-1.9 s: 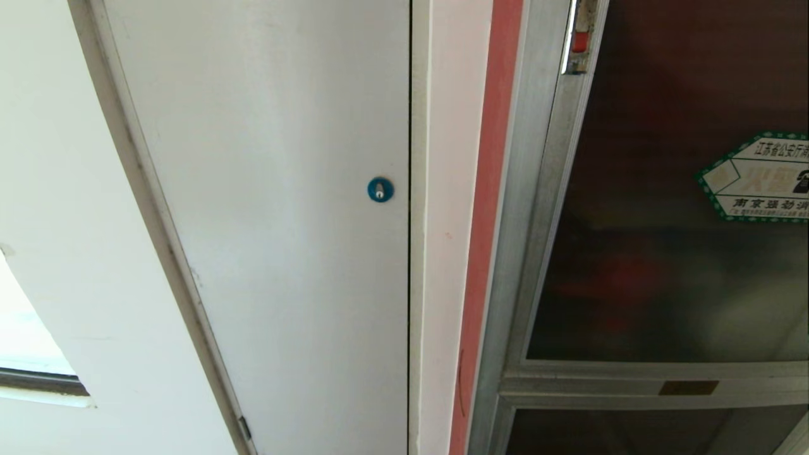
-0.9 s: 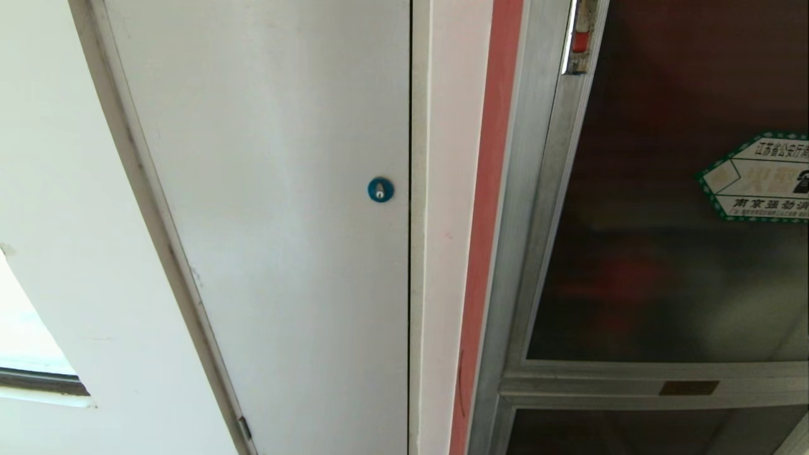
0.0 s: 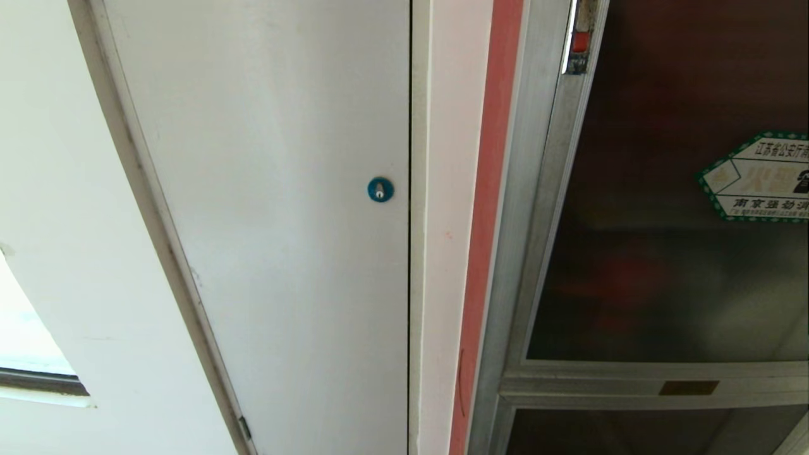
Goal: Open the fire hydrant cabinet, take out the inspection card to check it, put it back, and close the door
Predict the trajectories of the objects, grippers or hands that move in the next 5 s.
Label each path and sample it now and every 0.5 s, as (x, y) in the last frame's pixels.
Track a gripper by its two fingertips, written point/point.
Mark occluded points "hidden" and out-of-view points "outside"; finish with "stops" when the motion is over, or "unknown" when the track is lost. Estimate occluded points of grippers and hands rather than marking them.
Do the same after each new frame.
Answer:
right gripper: outside outside (590, 19)/(593, 9) (574, 38)/(577, 28) (576, 44)/(578, 35) (580, 58)/(582, 48) (579, 72)/(582, 61) (584, 82)/(587, 70) (580, 48)/(586, 35) (565, 20)/(575, 10) (562, 15)/(578, 4)

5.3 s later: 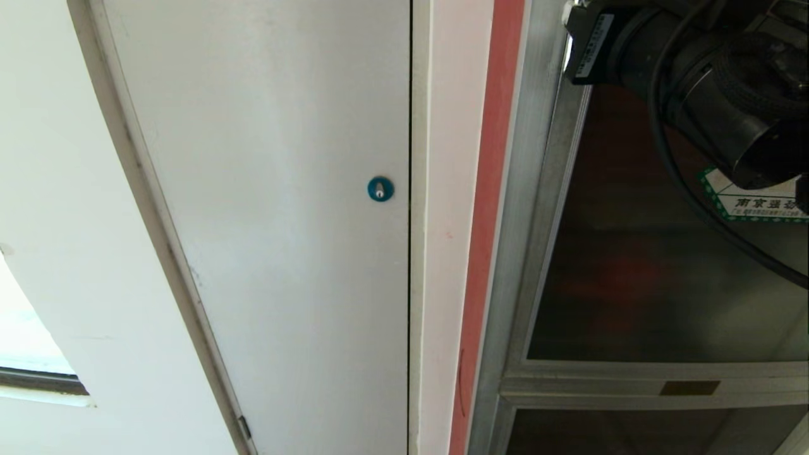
aluminium-framed glass cabinet door: (680, 192) (680, 192) (683, 196) (687, 201) stops
right gripper: (564, 18)/(583, 5) (577, 16)/(588, 10) (588, 11)/(597, 6) (601, 7)/(609, 2) (613, 4)/(620, 0) (606, 7)/(620, 0) (672, 30)/(680, 15) (771, 54)/(779, 38) outside outside outside

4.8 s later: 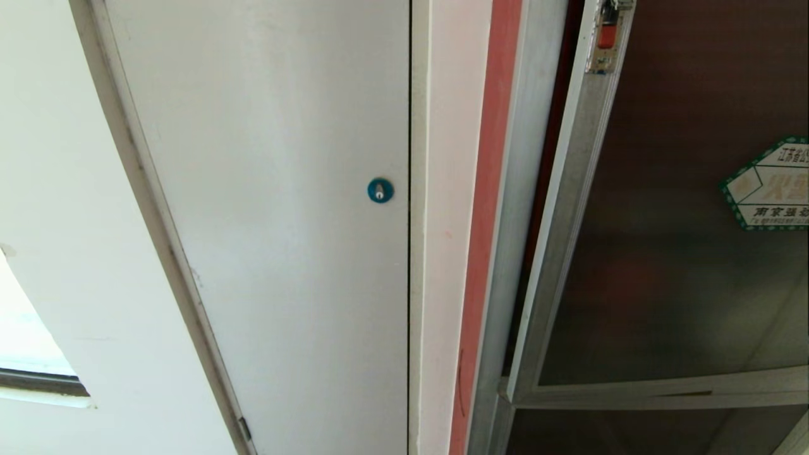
left gripper: outside outside outside outside outside outside (20, 450)/(27, 454) (176, 337)/(180, 347) (351, 311)/(354, 320) (483, 261)/(484, 268) (522, 245)/(523, 252)

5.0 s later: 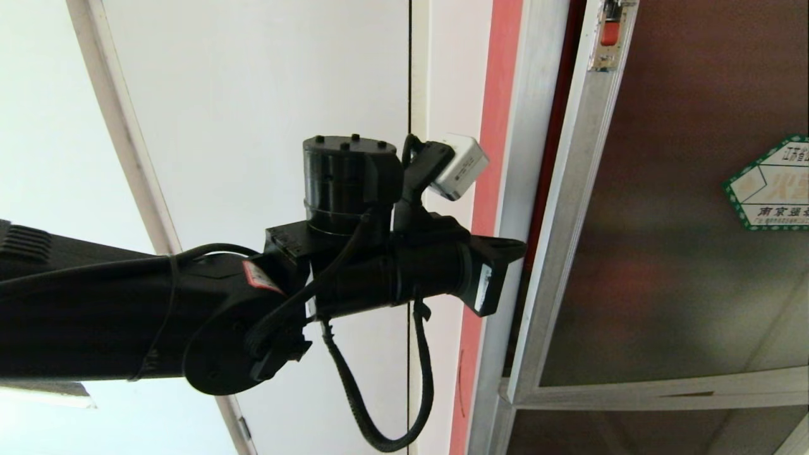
aluminium-framed glass cabinet door: (688, 205) (688, 205) (688, 205) (689, 205) (702, 218) (726, 250) hidden hidden hidden hidden hidden
left gripper: (522, 245)/(523, 252) (523, 233)/(524, 240) (532, 235)/(533, 242) (542, 238)/(543, 245) (571, 256)/(573, 263) (637, 295)/(641, 304) (746, 342)/(751, 352) (796, 401)/(801, 412) (665, 397)/(669, 406) (450, 324)/(452, 330) (247, 260)/(249, 265)

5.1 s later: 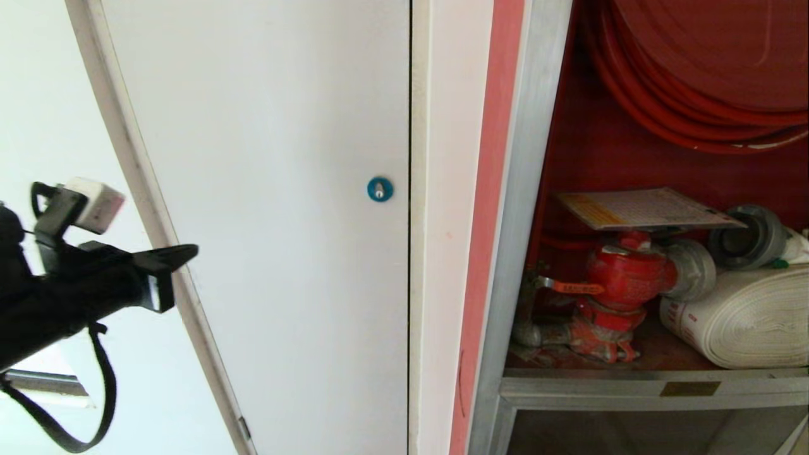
aluminium-framed glass cabinet door: hidden hidden hidden hidden hidden hidden hidden hidden (791, 420) (746, 296) (704, 207)
left gripper: (195, 246)/(197, 252) (132, 288)/(136, 294) (89, 360)/(95, 367) (62, 409)/(68, 417) outside outside outside outside outside outside outside

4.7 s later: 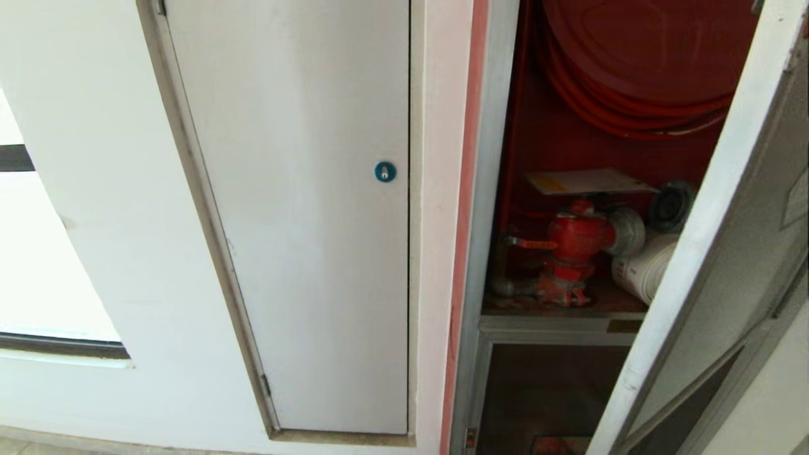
aluminium-framed glass cabinet door: (726, 240) (693, 191) (660, 142) stops
right gripper: outside outside outside outside outside outside outside (785, 270)/(790, 262) (680, 213)/(685, 205) (568, 160)/(573, 153) (540, 150)/(545, 144)

